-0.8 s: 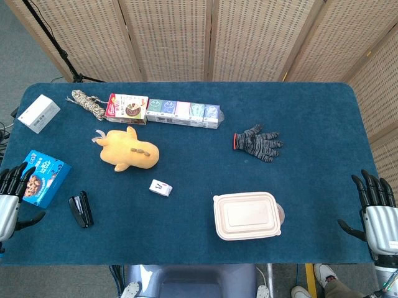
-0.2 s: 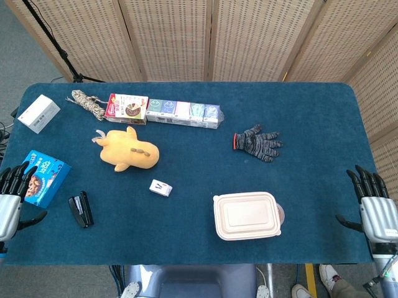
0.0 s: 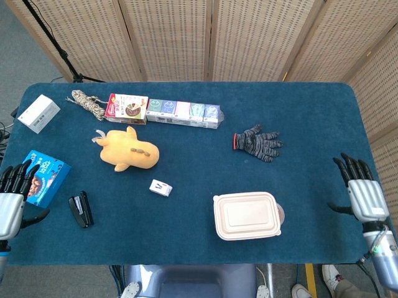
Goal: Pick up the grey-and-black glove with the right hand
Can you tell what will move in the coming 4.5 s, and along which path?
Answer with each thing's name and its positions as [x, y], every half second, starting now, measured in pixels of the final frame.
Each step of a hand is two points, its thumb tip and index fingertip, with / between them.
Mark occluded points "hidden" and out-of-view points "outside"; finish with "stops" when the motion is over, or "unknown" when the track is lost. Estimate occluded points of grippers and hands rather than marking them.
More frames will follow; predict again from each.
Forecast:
grey-and-black knit glove: [257, 143] [257, 143] [257, 143] [256, 143] [254, 145] [252, 147] [244, 150] [226, 156] [207, 161] [200, 160]
left robot hand: [49, 210]/[39, 165] [48, 204]/[37, 160] [45, 201]/[34, 157] [43, 201]/[31, 156] [42, 201]/[29, 156] [46, 201]/[35, 156] [67, 200]/[71, 155] [102, 198]/[119, 154] [135, 197]/[159, 157] [146, 199]/[171, 160]
right robot hand: [328, 204]/[334, 158] [292, 168]/[295, 127] [269, 161]/[269, 122] [257, 161]/[258, 126] [256, 156]/[256, 136] [254, 154]/[253, 140] [244, 156]/[242, 143] [226, 161]/[223, 148] [208, 165]/[205, 152] [201, 165]/[199, 151]

